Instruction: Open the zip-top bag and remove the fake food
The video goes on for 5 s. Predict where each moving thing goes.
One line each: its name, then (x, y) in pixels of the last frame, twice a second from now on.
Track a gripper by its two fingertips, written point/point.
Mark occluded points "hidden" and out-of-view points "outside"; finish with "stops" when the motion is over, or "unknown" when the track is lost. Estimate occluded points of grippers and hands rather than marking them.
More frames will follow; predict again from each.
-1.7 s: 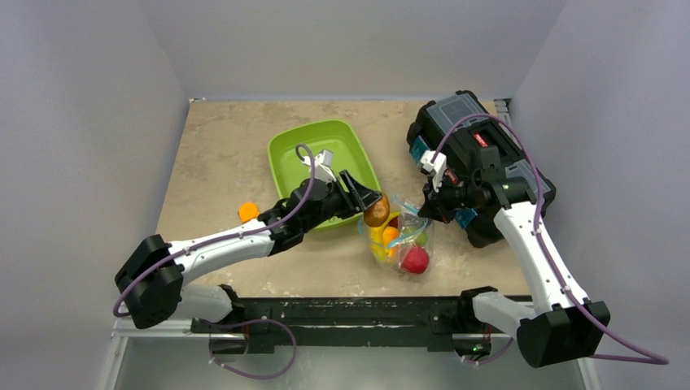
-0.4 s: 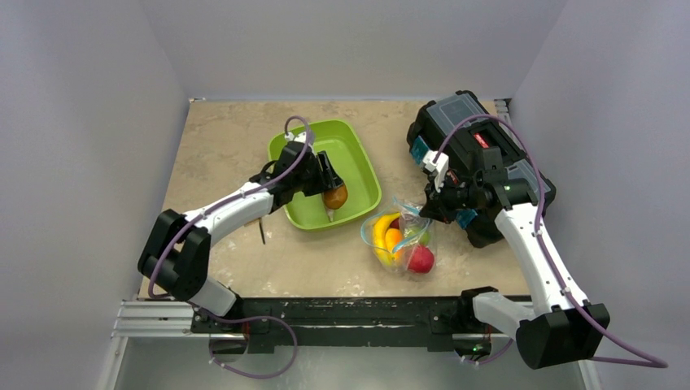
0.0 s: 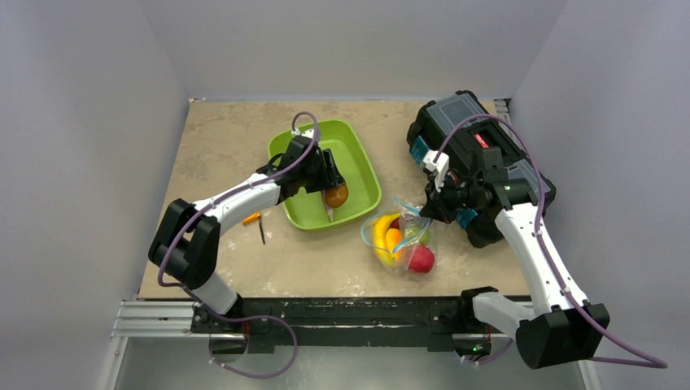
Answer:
brown fake potato: (335, 195) (341, 200) (360, 201) (357, 205) (357, 205) hidden (357, 205) stops
purple fake eggplant: (328, 200) (325, 199) (331, 197) (342, 193) hidden (337, 189) stops
robot's left gripper: (330, 184)/(342, 181) (327, 184)/(343, 181) (319, 180)/(344, 175) (317, 187)/(340, 180) (360, 221)/(382, 230) (377, 228)/(395, 238) (374, 222)/(389, 231) (386, 220)/(397, 226) (386, 223)/(392, 226) (379, 229)/(387, 232) (369, 237)/(380, 241)

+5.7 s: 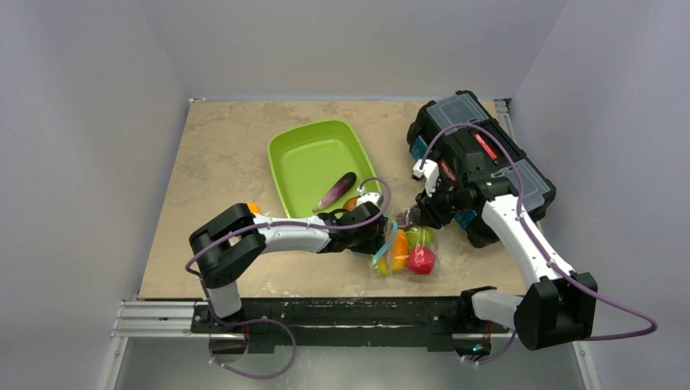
yellow fake banana: (381, 248) (377, 247) (375, 246) (374, 244) (372, 243) (368, 241) (363, 239) (350, 235) (334, 228) (318, 216) (310, 200)
robot's left gripper: (369, 246)/(385, 249) (373, 245)/(381, 246) (372, 238)/(379, 239) (368, 242)/(376, 243) (368, 237)/(376, 237) (361, 236)/(369, 235) (355, 233)/(363, 232) (342, 229)/(351, 229) (328, 217)/(337, 219) (315, 203)/(323, 206) (304, 189)/(312, 193)
robot's right gripper: (420, 222)/(423, 217) (419, 222)/(422, 217) (411, 228)/(415, 217) (391, 226)/(391, 211) (378, 225)/(384, 214) (374, 218)/(384, 211) (370, 223)/(380, 213) (365, 209)/(377, 199) (380, 200)/(392, 189) (391, 217)/(399, 201) (399, 221)/(405, 202)

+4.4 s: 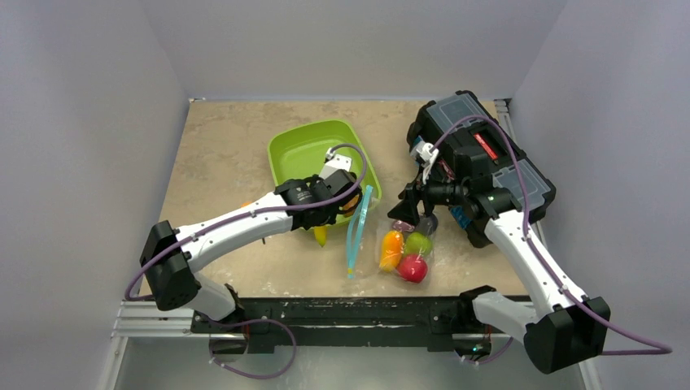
clear zip-top bag: (391, 239) (390, 239) (390, 239) (390, 239) (390, 239) (390, 239) (390, 239) (392, 240) (396, 240) (402, 243) (407, 243)
yellow fake banana: (321, 220) (310, 204) (309, 189) (312, 188) (312, 200) (312, 199) hidden hidden (312, 195) stops
red fake apple: (412, 268) (412, 268) (412, 268) (412, 268) (412, 268) (412, 268) (412, 268) (414, 268) (418, 268) (424, 270) (428, 270)
robot's left gripper: (318, 207)/(326, 210) (307, 193)/(315, 197) (305, 180)/(313, 183) (301, 180)/(316, 185) (301, 175)/(322, 178) (325, 212)/(338, 212) (345, 227)/(351, 228) (365, 235)/(371, 236) (379, 238)/(389, 238) (385, 248)/(397, 246) (391, 251)/(403, 248)
robot's right gripper: (389, 213)/(398, 198) (398, 221)/(404, 203) (403, 222)/(409, 203) (406, 222)/(413, 202) (409, 225)/(416, 205) (414, 235)/(420, 213) (416, 237)/(421, 215) (419, 232)/(426, 212) (421, 239)/(426, 217) (422, 245)/(425, 226) (422, 246)/(424, 233)

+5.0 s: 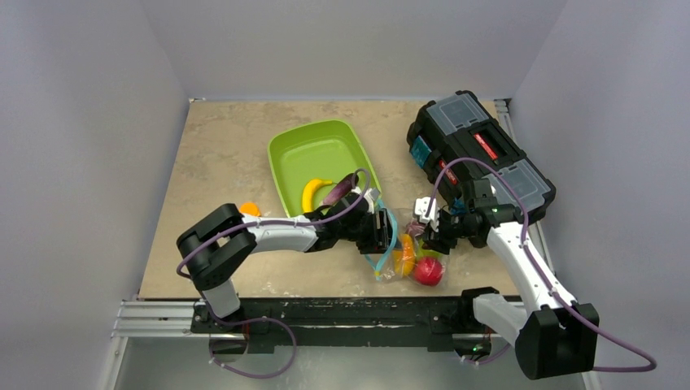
orange fake mango: (404, 254) (406, 254) (407, 254) (408, 255) (409, 255) (408, 255) (405, 253) (400, 249) (394, 239) (393, 236) (389, 234)
robot's left gripper: (390, 251)/(403, 248) (392, 252)/(399, 250) (395, 251)/(405, 248) (401, 252)/(411, 249) (400, 254)/(411, 251) (396, 255)/(410, 251) (393, 254)/(408, 249) (390, 248)/(405, 243) (382, 235)/(397, 230) (380, 234)/(393, 229) (377, 232)/(391, 230)
robot's right gripper: (422, 246)/(424, 233) (423, 245)/(424, 238) (421, 245)/(422, 239) (418, 246)/(419, 241) (417, 247)/(418, 243) (415, 248)/(415, 245) (408, 243)/(409, 241) (405, 239)/(406, 238) (402, 235)/(402, 233) (404, 233)/(405, 231) (407, 230)/(408, 227)

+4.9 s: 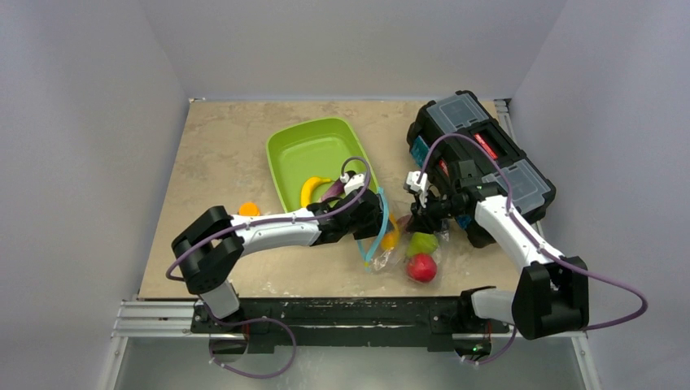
orange fake mango: (390, 234) (383, 234) (376, 239) (373, 241) (368, 241) (360, 242) (351, 241) (340, 239) (331, 227) (322, 205) (313, 192)
robot's left gripper: (378, 230)/(392, 227) (374, 233)/(388, 232) (368, 239)/(382, 239) (365, 241)/(378, 242) (361, 239)/(374, 242) (354, 239)/(366, 244) (345, 240)/(357, 246) (333, 239)/(345, 246) (324, 226)/(336, 234) (313, 200)/(327, 203) (307, 189)/(321, 190)

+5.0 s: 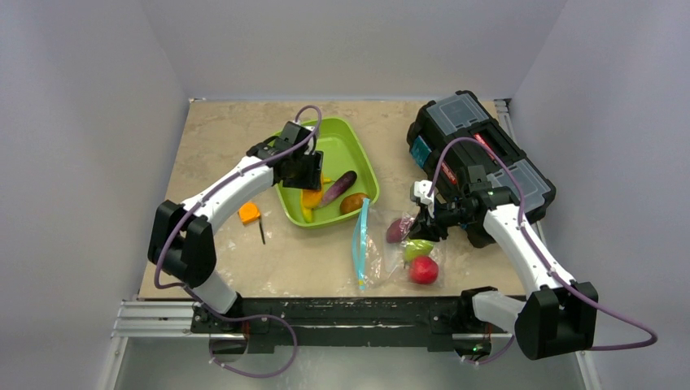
clear zip-top bag: (398, 246) (398, 246) (398, 246) (398, 246) (399, 245) (401, 245) (414, 244) (417, 245) (418, 245) (415, 243) (408, 233)
dark red fake sweet potato: (399, 229) (399, 229) (399, 229) (399, 229) (400, 229) (402, 229) (413, 226) (415, 227) (413, 228) (411, 226) (406, 219)
robot's left gripper: (305, 186)/(319, 188) (289, 178)/(319, 175) (309, 196)/(327, 191) (345, 237)/(360, 235) (367, 240)/(373, 240) (386, 238)/(386, 238) (416, 236)/(416, 236) (420, 236)/(420, 236) (418, 237)/(419, 237) (397, 235)/(409, 236) (385, 230)/(398, 231)
robot's right gripper: (409, 236)/(410, 232) (411, 241)/(411, 230) (415, 237)/(415, 223) (414, 235)/(415, 219) (411, 229)/(413, 215) (406, 218)/(411, 207) (401, 199)/(412, 196) (398, 208)/(411, 202) (412, 205)/(412, 205) (409, 202)/(409, 202) (402, 189)/(402, 189)

